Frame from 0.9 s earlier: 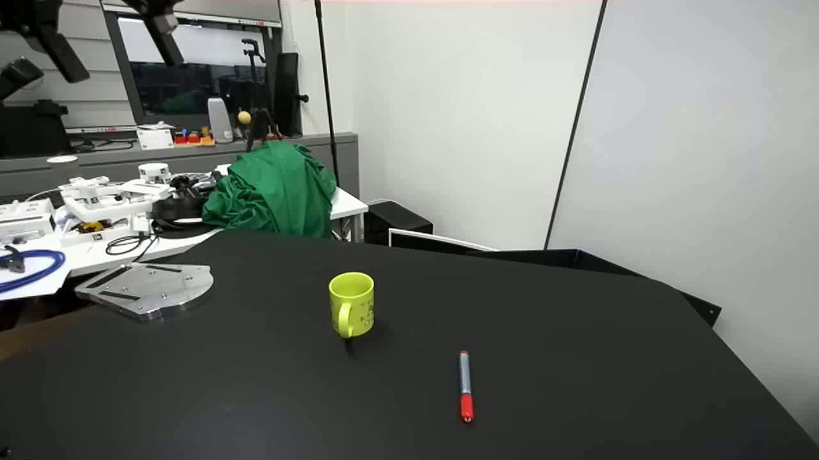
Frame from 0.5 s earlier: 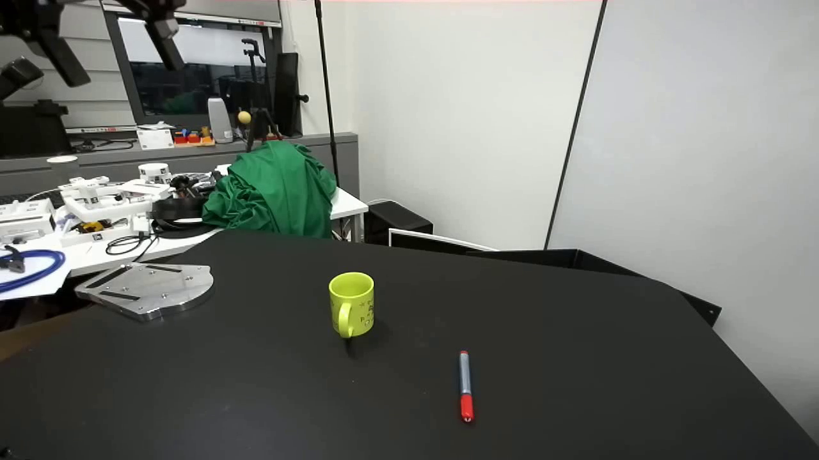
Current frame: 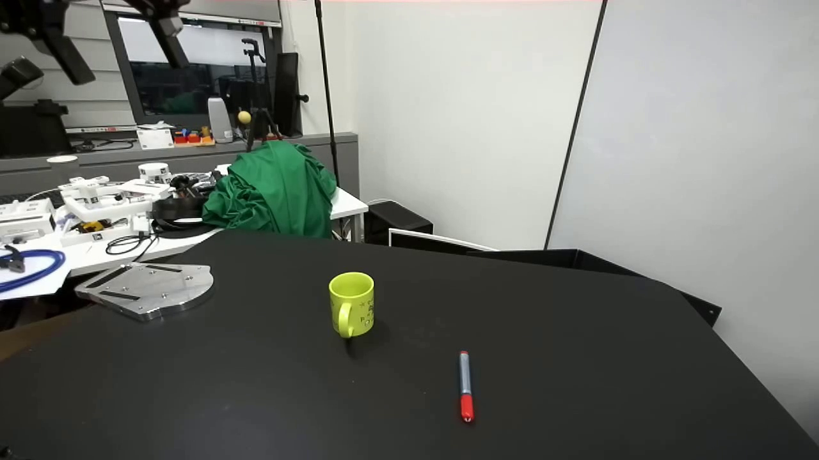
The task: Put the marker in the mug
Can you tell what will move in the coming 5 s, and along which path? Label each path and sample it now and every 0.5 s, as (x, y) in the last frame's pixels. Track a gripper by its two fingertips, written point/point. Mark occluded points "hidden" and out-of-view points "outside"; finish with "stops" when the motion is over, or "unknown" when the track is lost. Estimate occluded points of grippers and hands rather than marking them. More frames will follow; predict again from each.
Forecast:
gray marker with red cap: (466, 386) (466, 386) (466, 386) (466, 386) (466, 386) (466, 386) (466, 386) (466, 386) (468, 386) (470, 387) (471, 370)
black two-finger gripper: (86, 82)/(180, 66) (225, 106)/(311, 92) (299, 151)/(375, 144) (368, 198)/(435, 198) (428, 245)/(487, 252) (430, 291)/(488, 298) (432, 336)/(490, 345) (437, 369)/(490, 377) (448, 375)/(485, 381) (458, 382)/(480, 385) (464, 368)/(477, 372)

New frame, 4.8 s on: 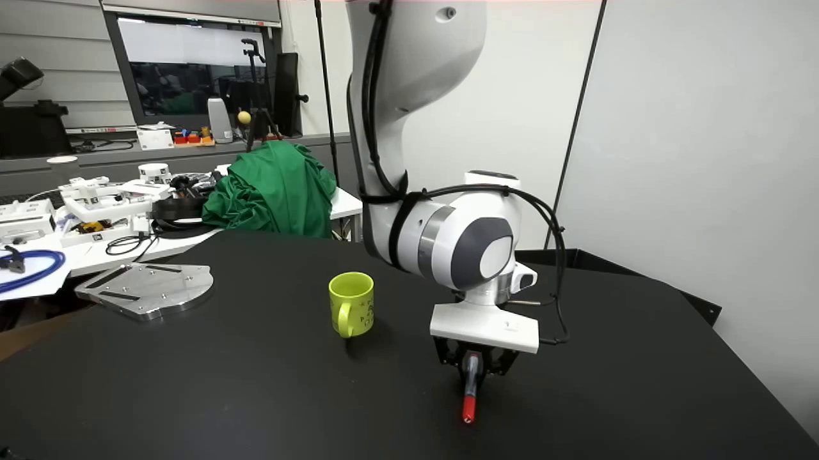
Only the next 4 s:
gray marker with red cap: (471, 387) (470, 343) (452, 302) (407, 264) (381, 243) (347, 237) (332, 262) (331, 283) (339, 300)
black two-finger gripper: (465, 386)/(477, 387) (463, 342)/(477, 348) (447, 302)/(460, 311) (411, 268)/(420, 277) (383, 245)/(389, 256) (347, 241)/(353, 251) (335, 266)/(341, 276) (334, 268)/(339, 283) (339, 252)/(344, 276)

